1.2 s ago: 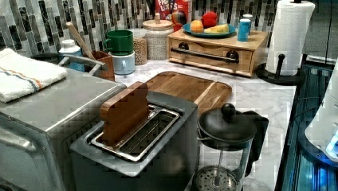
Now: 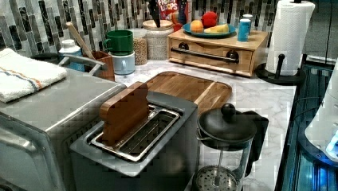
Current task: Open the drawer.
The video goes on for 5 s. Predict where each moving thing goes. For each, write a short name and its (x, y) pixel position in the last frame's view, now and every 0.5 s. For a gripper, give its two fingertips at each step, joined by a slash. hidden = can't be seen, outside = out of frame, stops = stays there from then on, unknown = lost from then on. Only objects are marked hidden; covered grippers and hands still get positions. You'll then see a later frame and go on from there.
black robot gripper: (158, 27)/(183, 23) (165, 27)/(183, 23) (170, 25)/(182, 20) (179, 25)/(190, 19) (184, 39)/(195, 31) (187, 56)/(197, 47) (187, 60)/(196, 51) (187, 60)/(197, 51) (185, 65)/(198, 54) (185, 65)/(198, 54) (182, 67)/(195, 57)

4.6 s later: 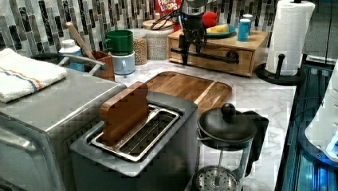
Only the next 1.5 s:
wooden drawer with black handle: (214, 53) (212, 54) (208, 58) (202, 63)
black robot gripper: (185, 65)/(198, 54) (181, 68)/(195, 58) (175, 75)/(188, 66) (168, 82)/(182, 73)

